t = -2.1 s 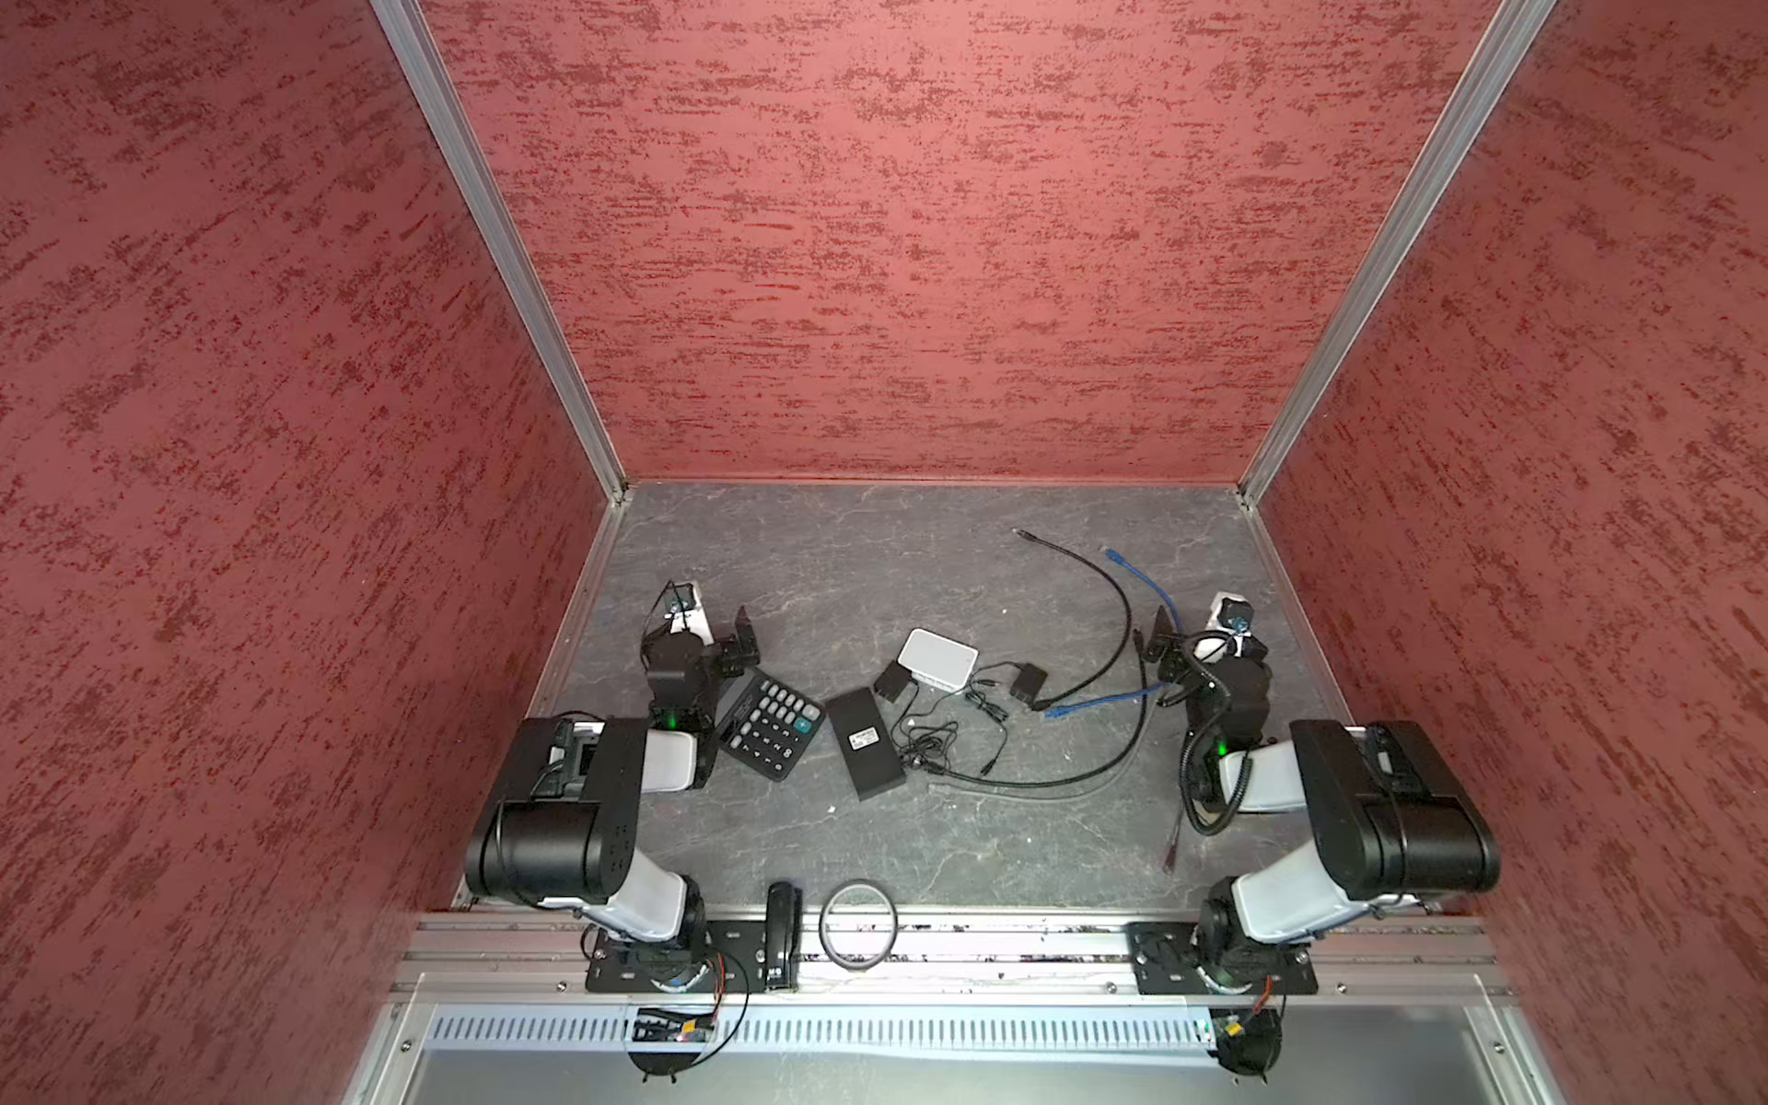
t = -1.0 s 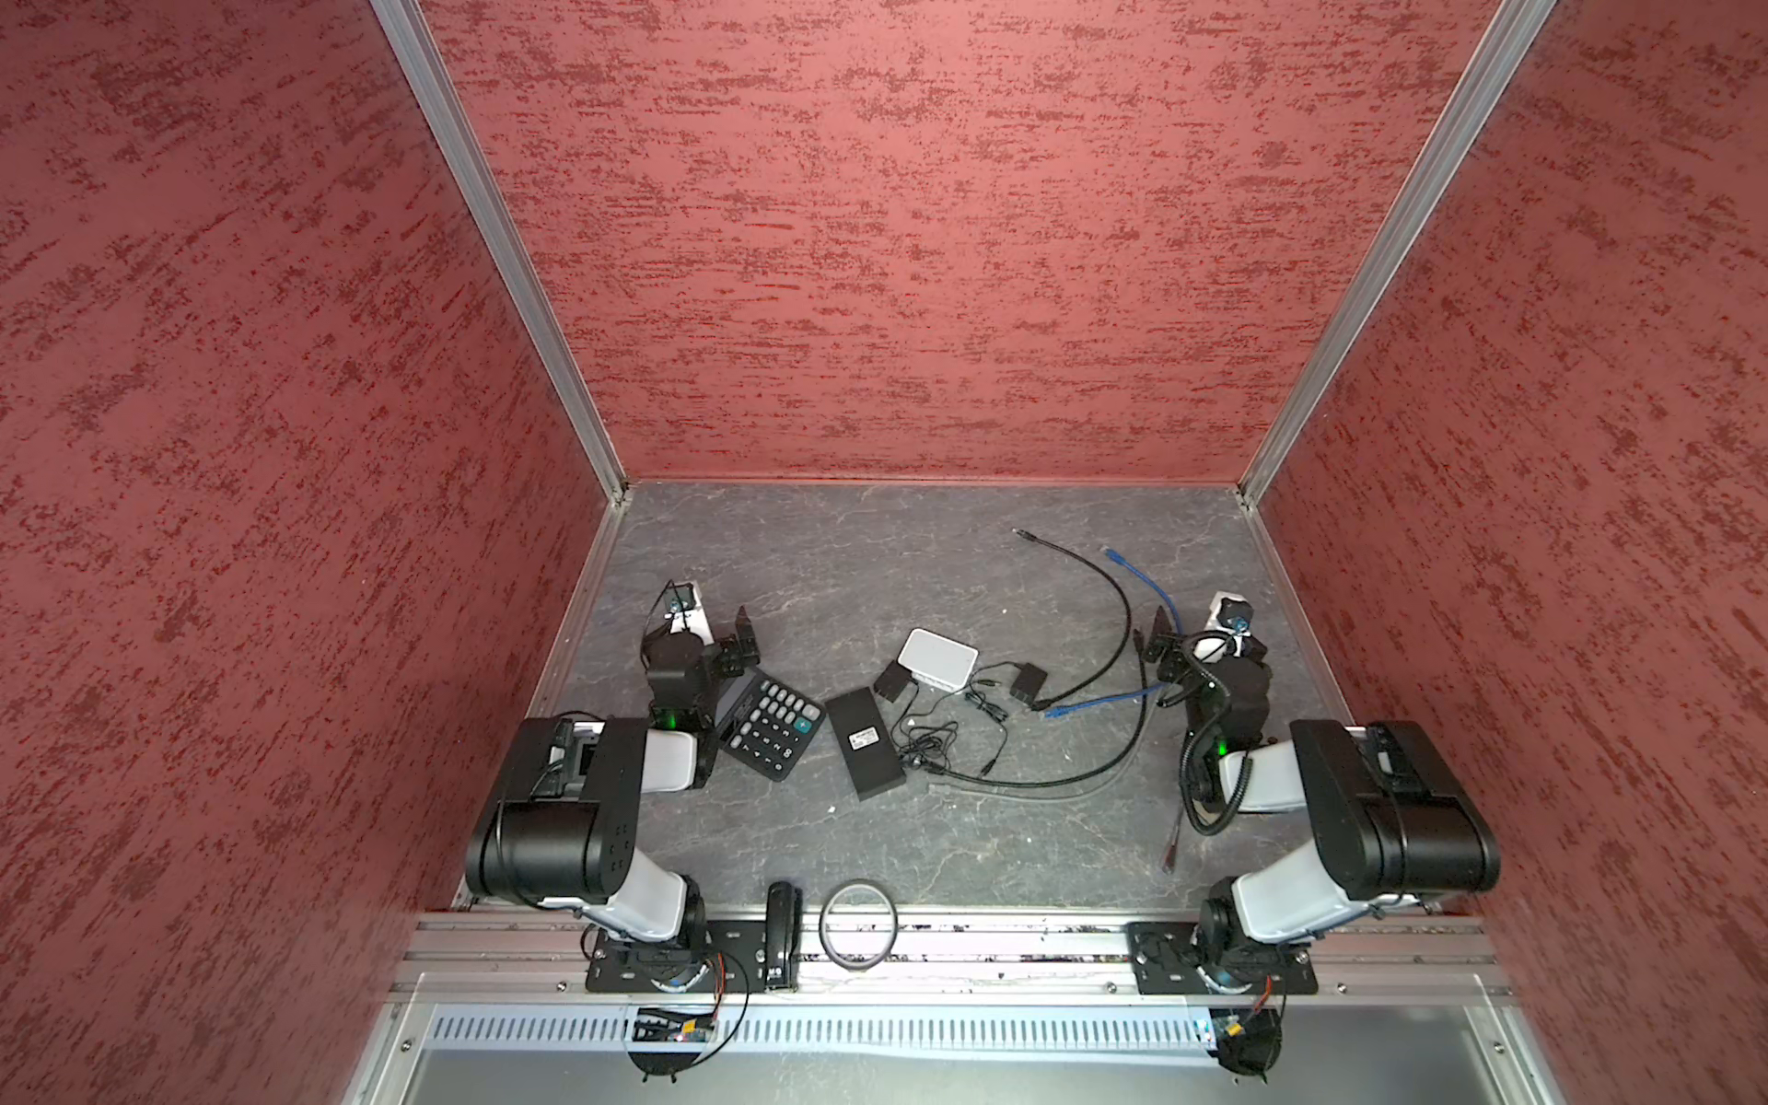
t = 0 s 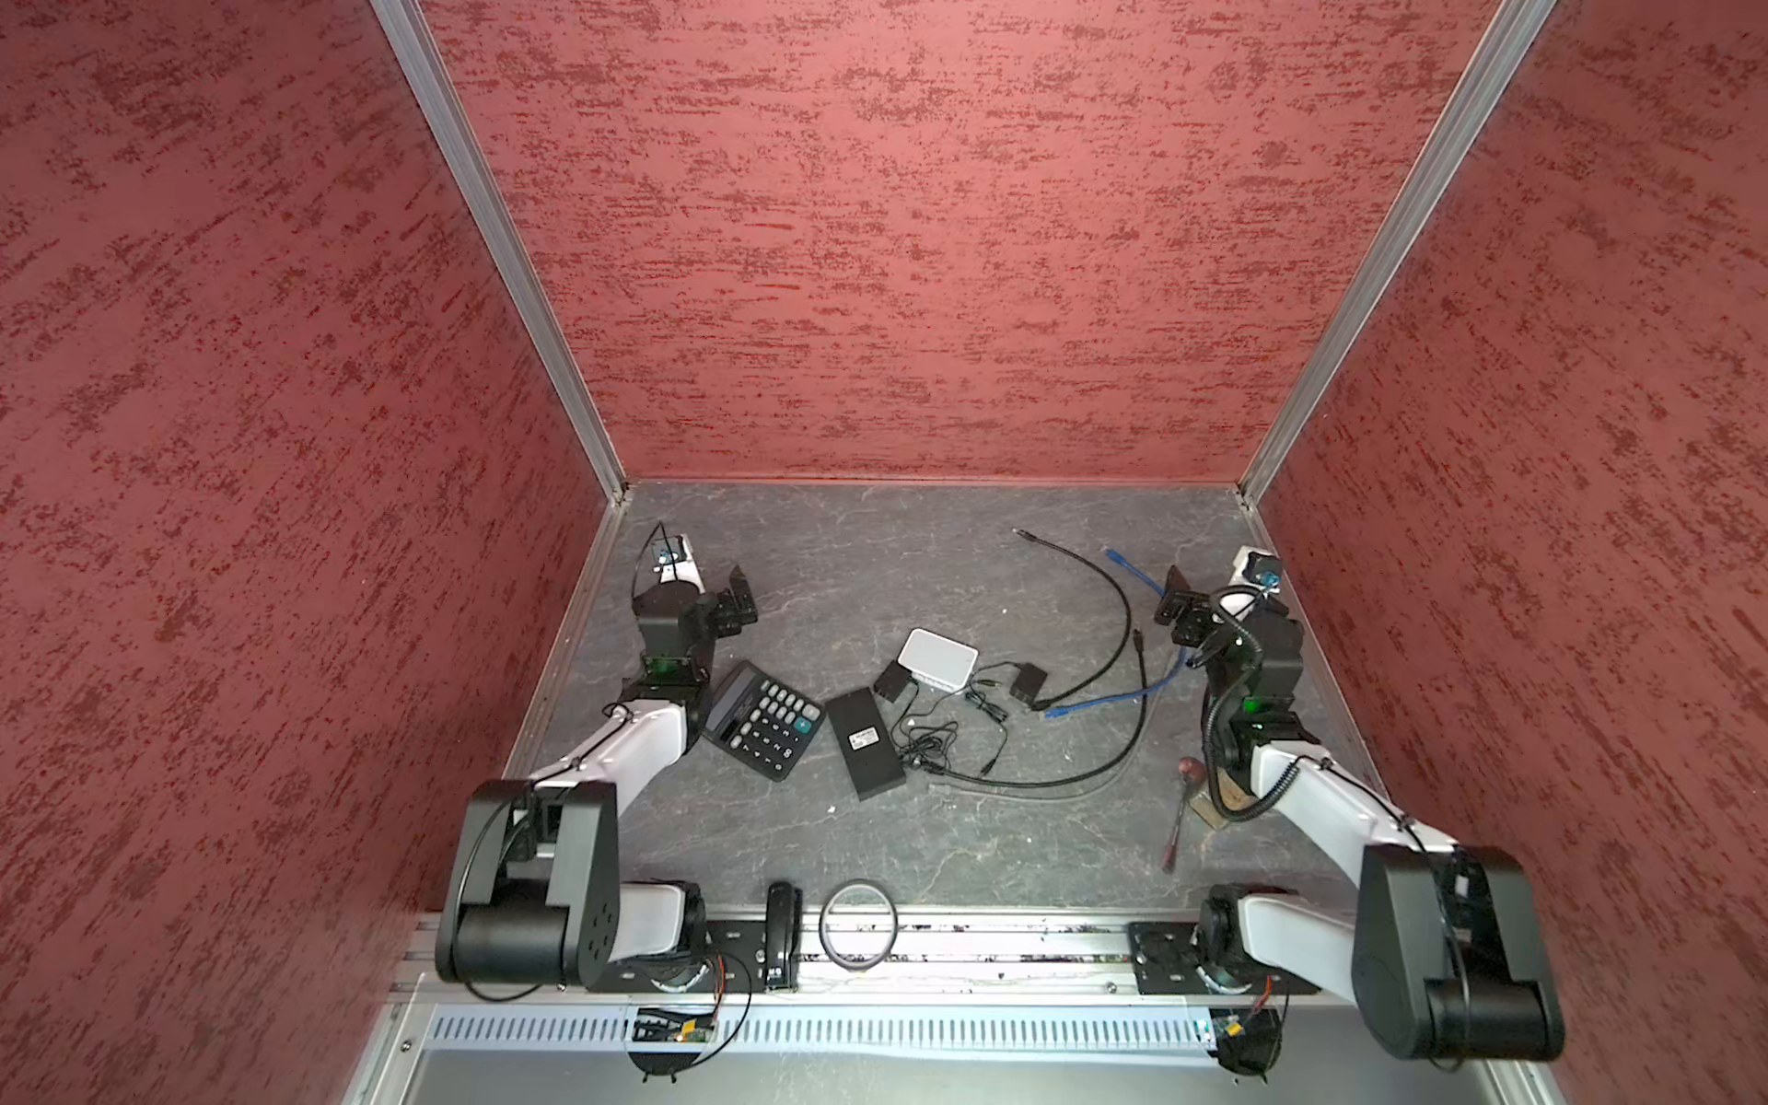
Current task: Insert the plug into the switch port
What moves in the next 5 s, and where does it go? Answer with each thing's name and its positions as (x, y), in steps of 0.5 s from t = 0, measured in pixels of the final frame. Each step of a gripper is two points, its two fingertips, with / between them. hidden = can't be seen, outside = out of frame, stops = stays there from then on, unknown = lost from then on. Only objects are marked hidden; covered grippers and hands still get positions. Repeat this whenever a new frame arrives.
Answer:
robot's left gripper: (668, 585)/(736, 571) (743, 644)/(809, 624) (791, 725)/(859, 703) (819, 744)/(886, 724) (831, 754)/(892, 737) (836, 753)/(883, 742) (832, 745)/(888, 739) (834, 740)/(897, 734) (836, 733)/(902, 726) stops
robot's right gripper: (1174, 569)/(1243, 584) (1108, 609)/(1169, 624) (1051, 663)/(1106, 672) (1033, 668)/(1085, 676) (1027, 669)/(1078, 678) (1019, 678)/(1067, 685) (991, 704)/(1039, 703) (987, 720)/(1026, 716) (990, 716)/(1020, 713) (983, 699)/(1012, 695) (981, 690)/(1007, 666)

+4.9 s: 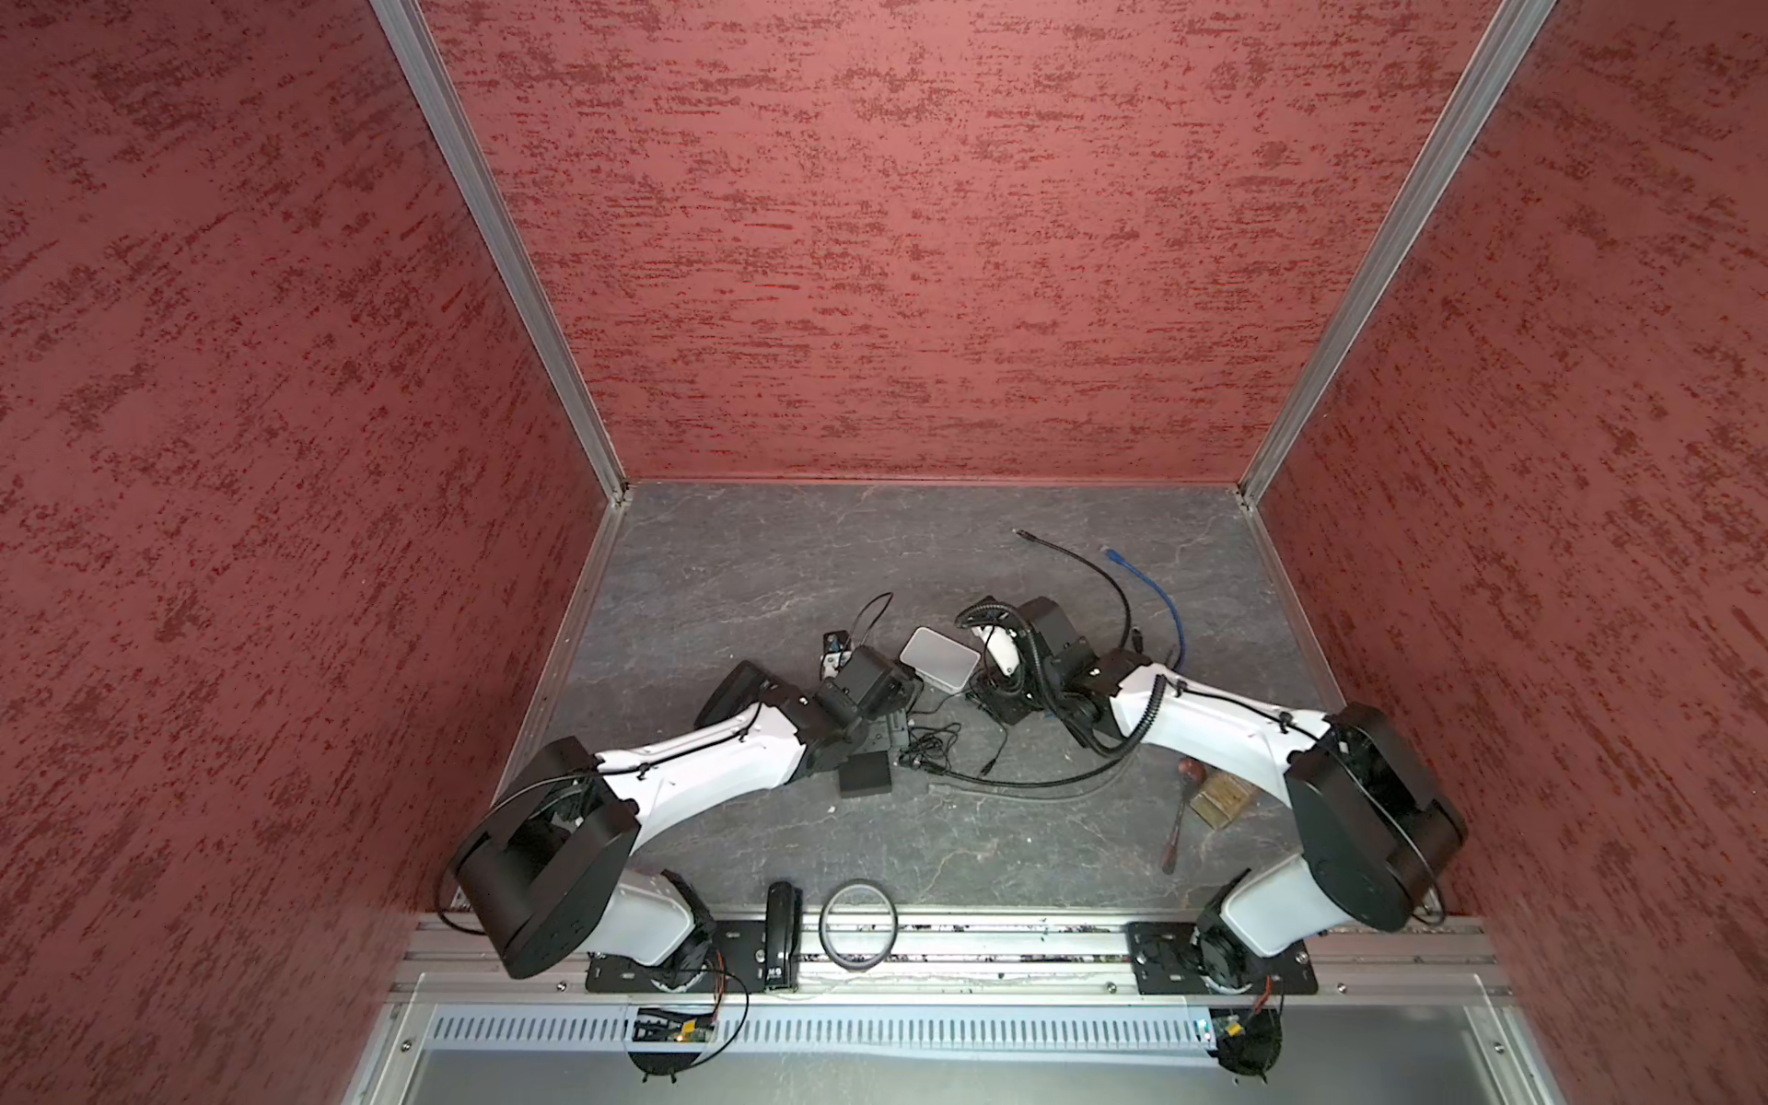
robot's right gripper: (980, 688)/(1007, 668) (989, 699)/(1007, 678) (1000, 693)/(1007, 683) (985, 681)/(991, 670) (992, 693)/(998, 680) (988, 691)/(994, 679) (989, 691)/(994, 680) (984, 688)/(989, 677) (987, 686)/(989, 683) (974, 660)/(977, 658) (965, 662)/(968, 661)

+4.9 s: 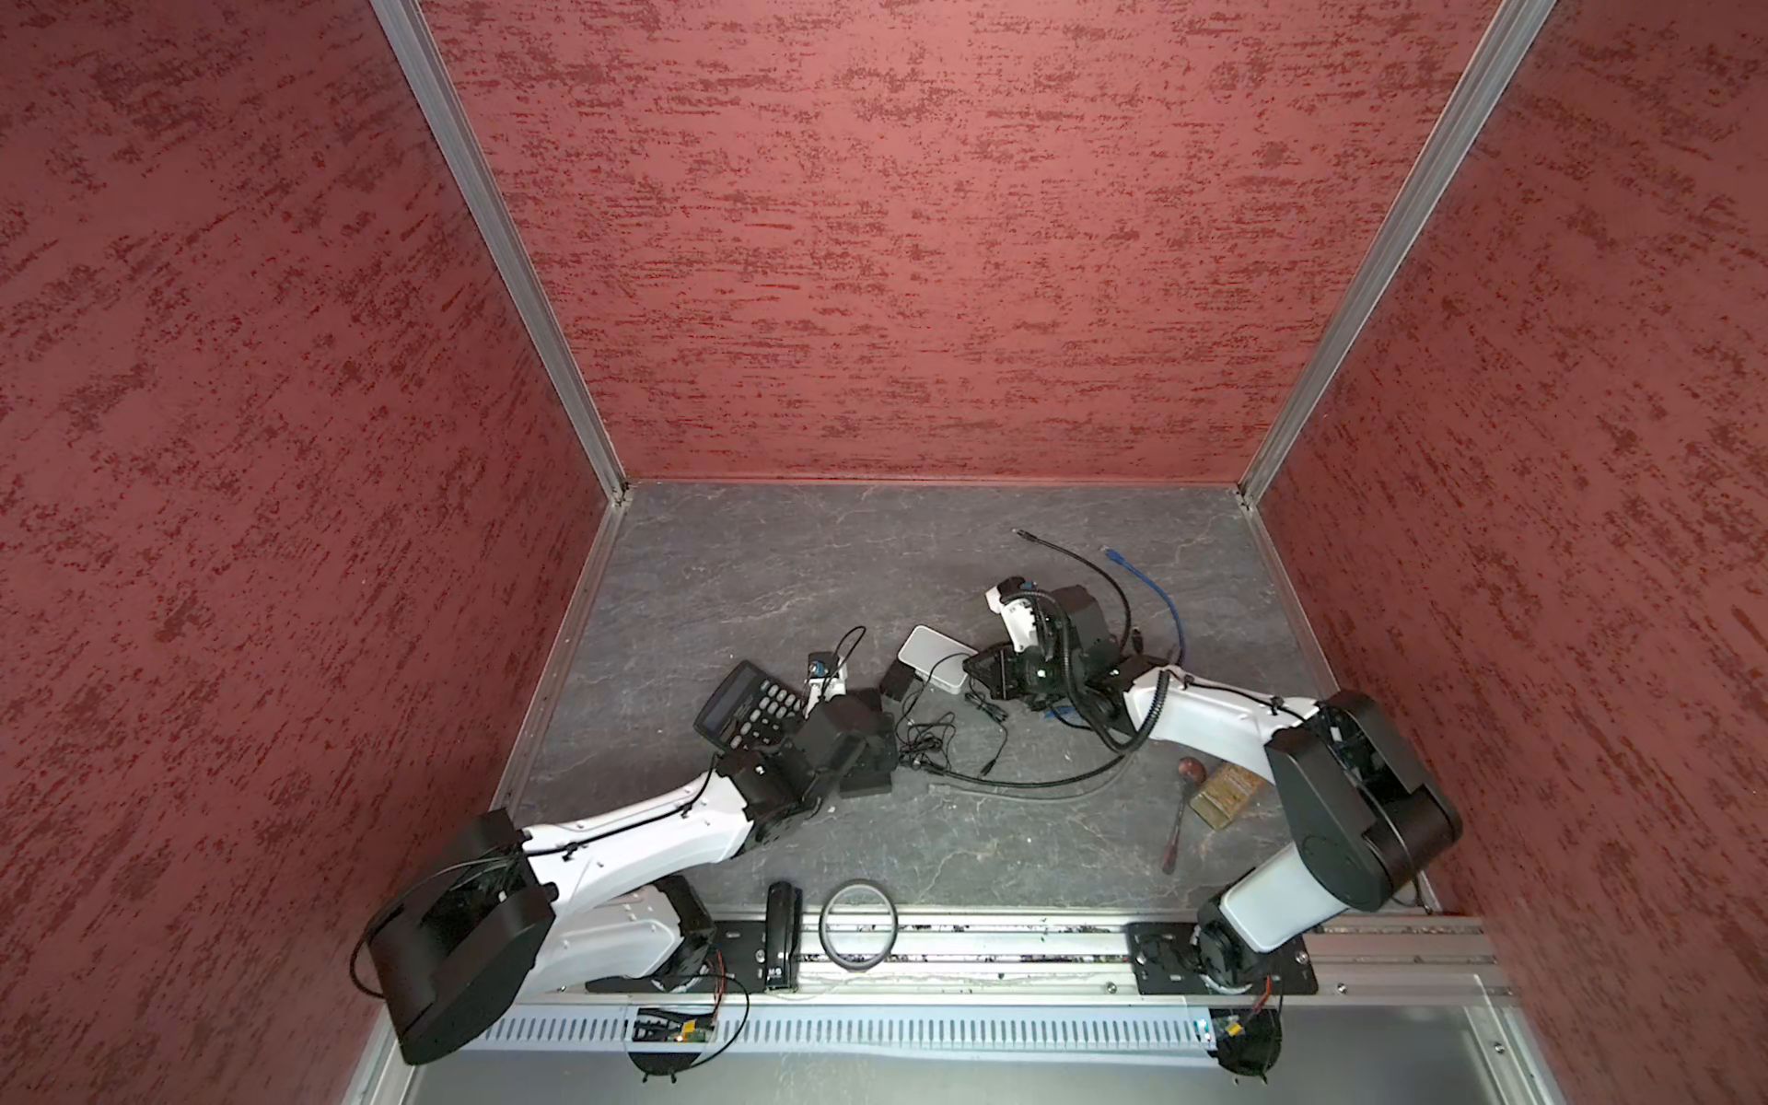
robot's left gripper: (823, 721)/(890, 719) (871, 704)/(936, 720) (893, 663)/(951, 677) (909, 667)/(958, 696) (886, 679)/(937, 703) (882, 694)/(934, 716) (883, 691)/(936, 713) (879, 694)/(932, 714) (878, 689)/(932, 709) (869, 684)/(924, 703) (892, 680)/(944, 697)
robot's right gripper: (967, 664)/(969, 663) (967, 654)/(971, 654) (976, 657)/(981, 657) (982, 655)/(988, 653) (987, 677)/(1000, 671) (996, 692)/(1008, 685) (991, 689)/(1003, 681) (991, 690)/(1002, 681) (989, 694)/(994, 690) (989, 675)/(990, 674) (987, 643)/(989, 642)

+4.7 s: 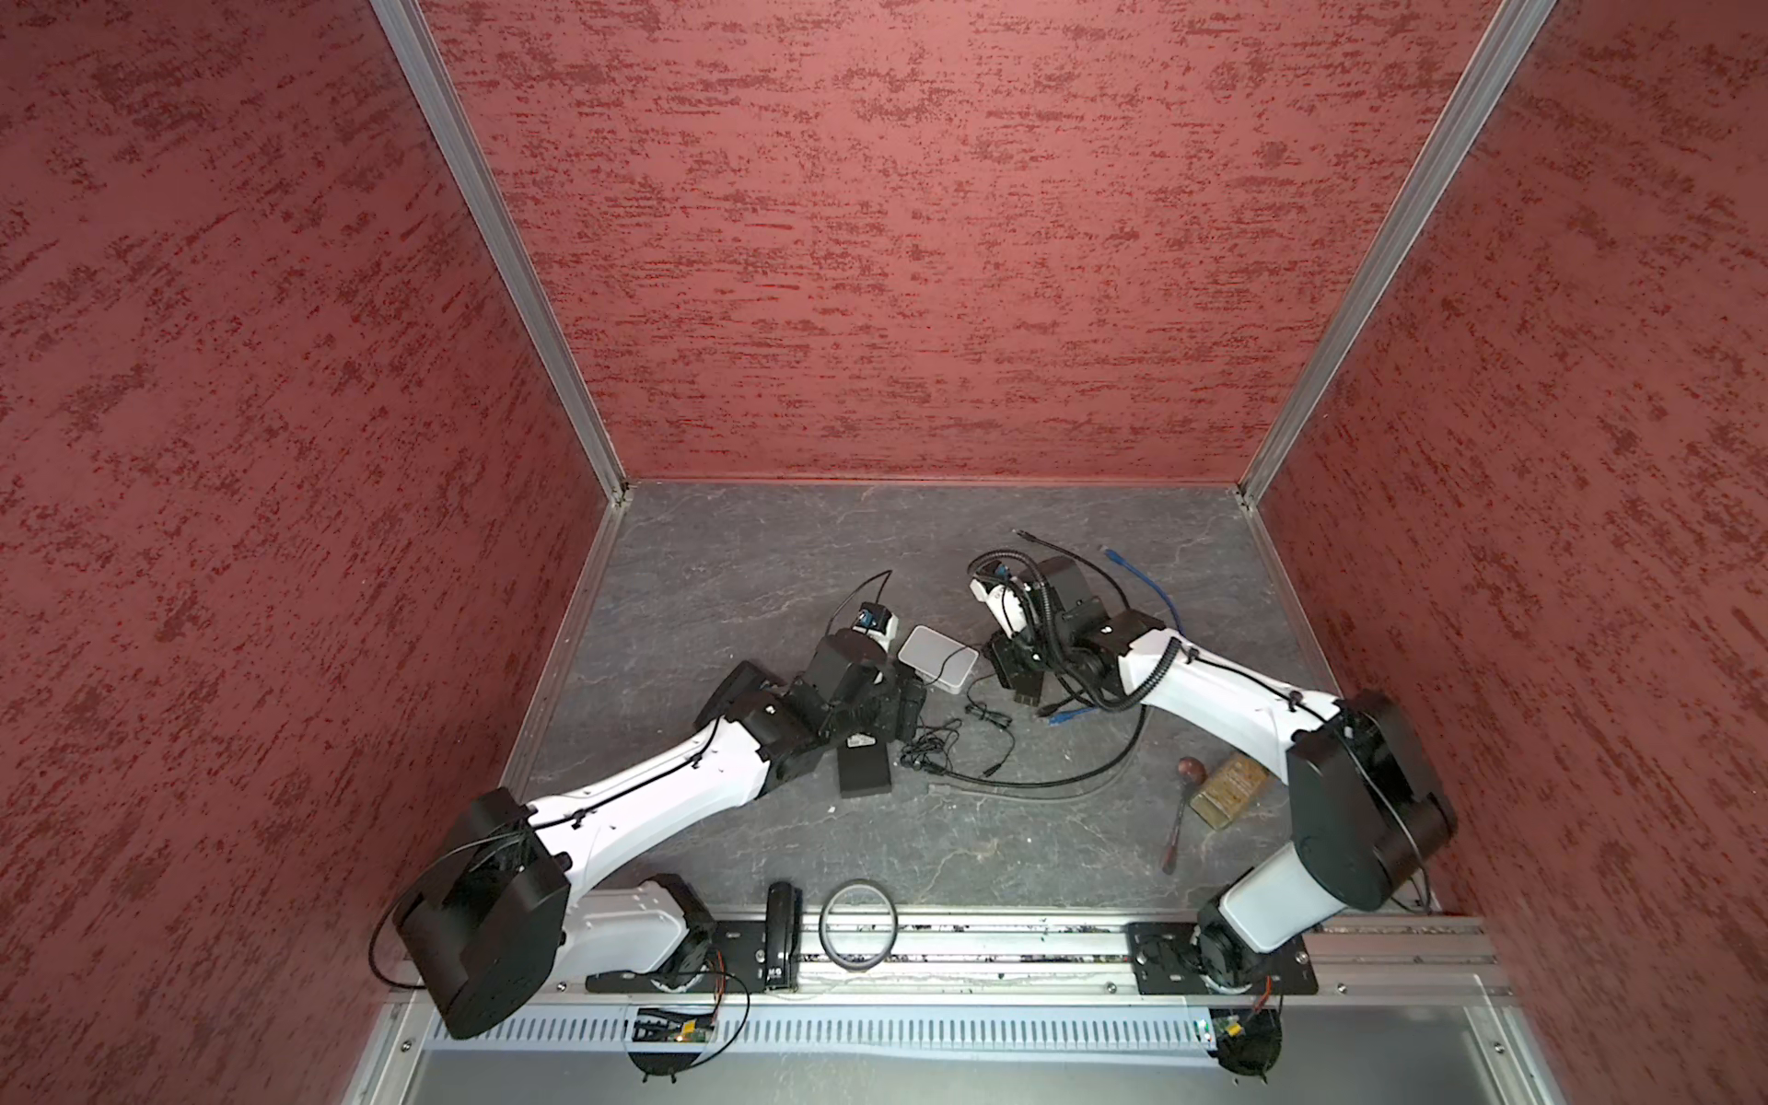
robot's left gripper: (869, 678)/(924, 694) (899, 675)/(953, 694) (907, 640)/(944, 650) (929, 617)/(930, 618) (937, 611)/(938, 612) (893, 620)/(941, 640) (882, 637)/(926, 658) (941, 666)/(975, 689) (953, 642)/(986, 669) (906, 651)/(939, 671) (859, 668)/(895, 683)
robot's right gripper: (986, 651)/(988, 650) (990, 621)/(992, 621) (997, 600)/(999, 599) (998, 656)/(1000, 655) (974, 669)/(977, 667) (964, 642)/(967, 641) (962, 611)/(966, 610) (960, 611)/(964, 610) (966, 630)/(969, 628) (969, 647)/(979, 640) (956, 690)/(966, 680)

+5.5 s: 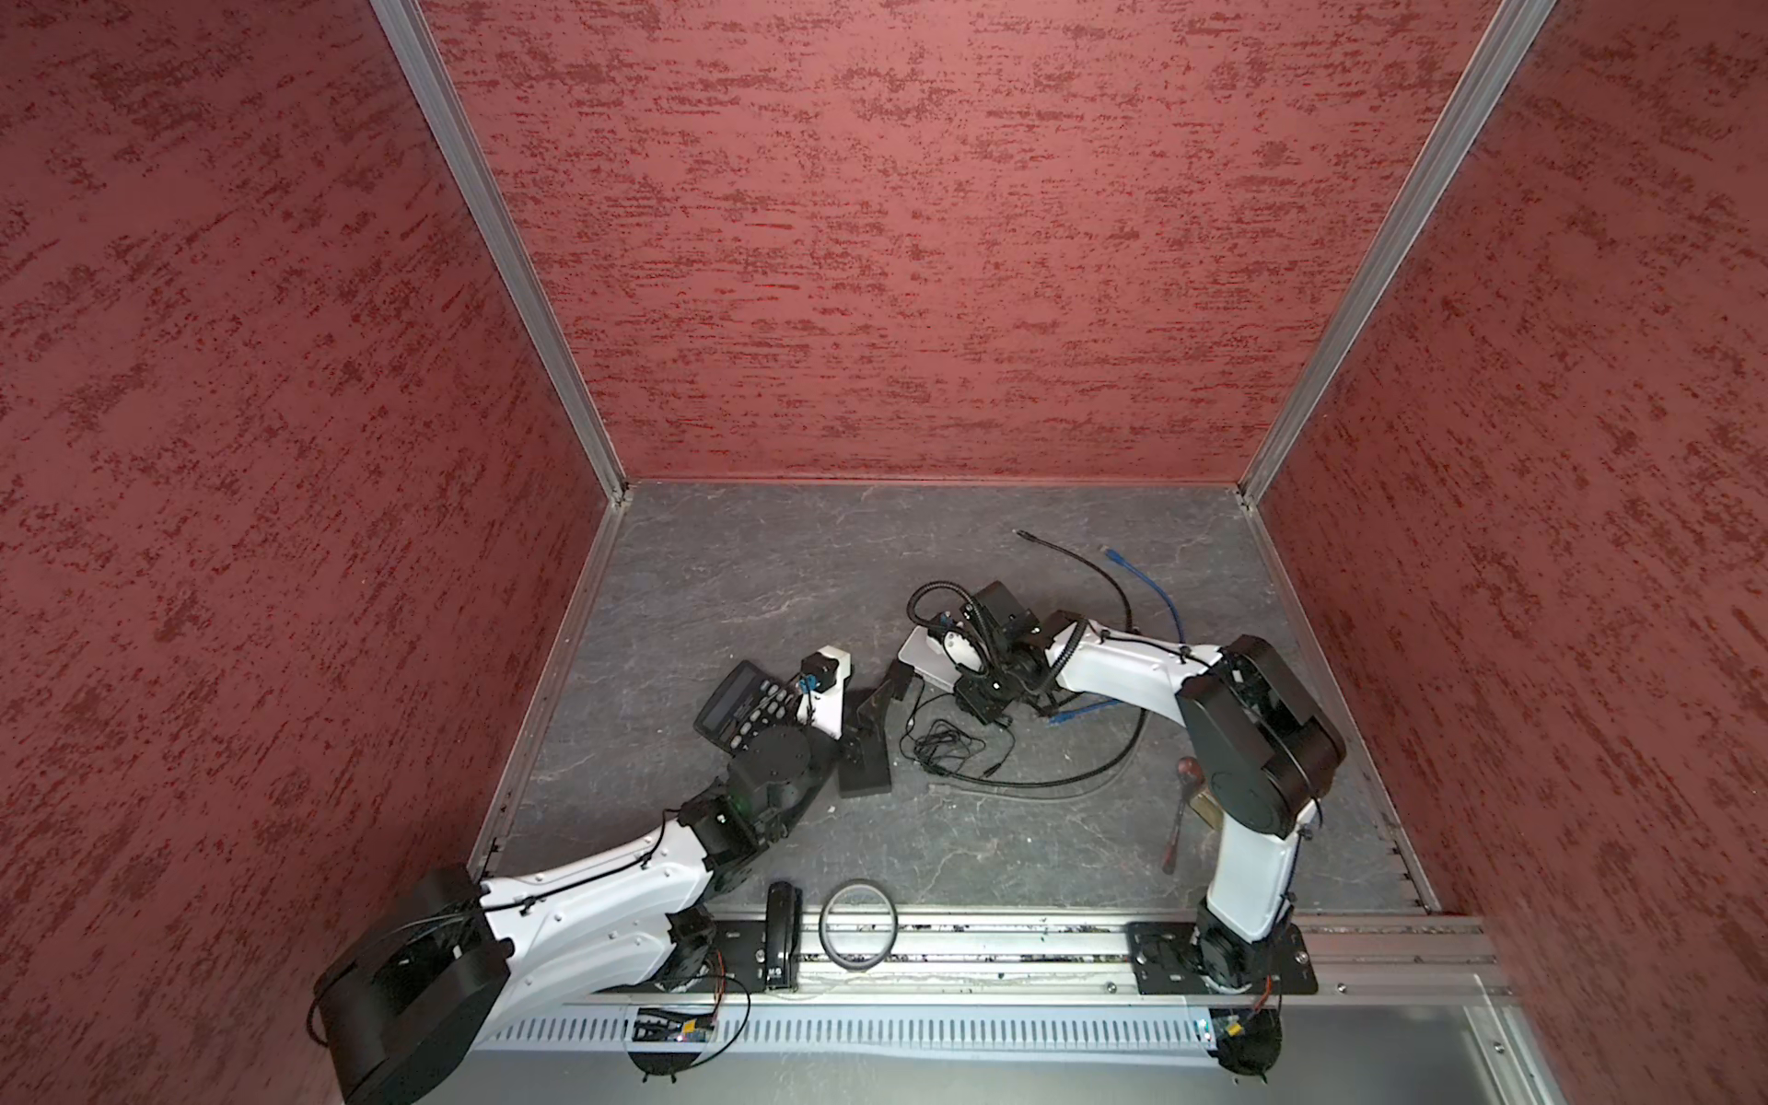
robot's left gripper: (854, 669)/(890, 683) (855, 669)/(892, 684) (856, 673)/(893, 688) (879, 658)/(922, 678) (916, 649)/(958, 672) (953, 632)/(993, 640) (924, 615)/(969, 623) (930, 628)/(961, 645) (937, 641)/(938, 642) (940, 632)/(941, 633) (920, 627)/(921, 628)
robot's right gripper: (960, 706)/(970, 696) (958, 701)/(964, 694) (966, 698)/(968, 695) (976, 668)/(978, 666) (991, 647)/(994, 645) (996, 638)/(999, 636) (995, 637)/(999, 635) (992, 646)/(996, 643) (991, 651)/(995, 647) (976, 654)/(1000, 630) (984, 674)/(1010, 644)

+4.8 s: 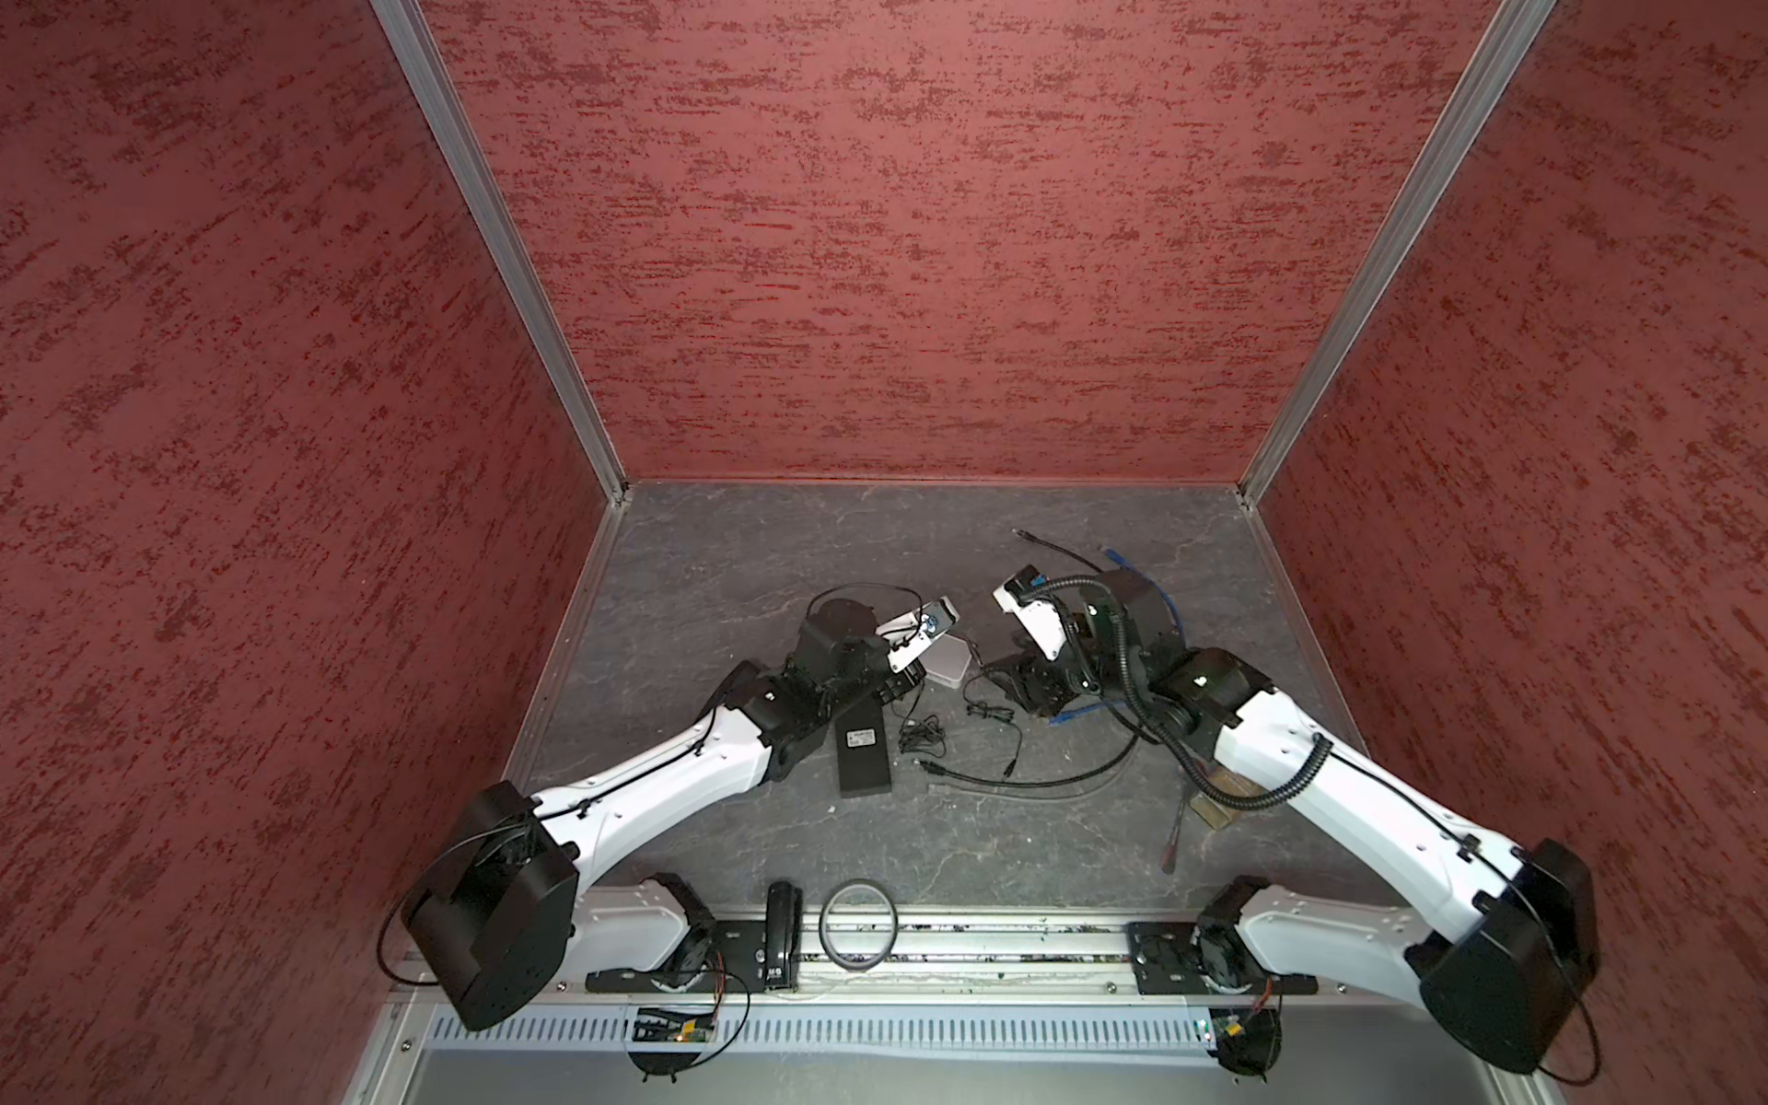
thin black power cable with plug: (925, 718) (925, 721) (923, 721) (923, 721) (925, 721) (931, 729) (940, 726) (946, 724) (947, 724) (950, 724) (967, 715)
robot's left gripper: (920, 625)/(921, 626) (929, 636)/(929, 638) (937, 633)/(937, 634) (939, 634)/(939, 636) (941, 617)/(947, 638) (906, 587)/(948, 645) (859, 649)/(914, 674) (830, 713)/(891, 720) (828, 733)/(886, 736) (836, 734)/(882, 736) (848, 733)/(893, 741)
robot's right gripper: (985, 670)/(1012, 640) (969, 669)/(988, 650) (969, 679)/(979, 669) (971, 685)/(975, 680) (967, 680)/(969, 678) (979, 665)/(981, 664) (1006, 659)/(1007, 659) stops

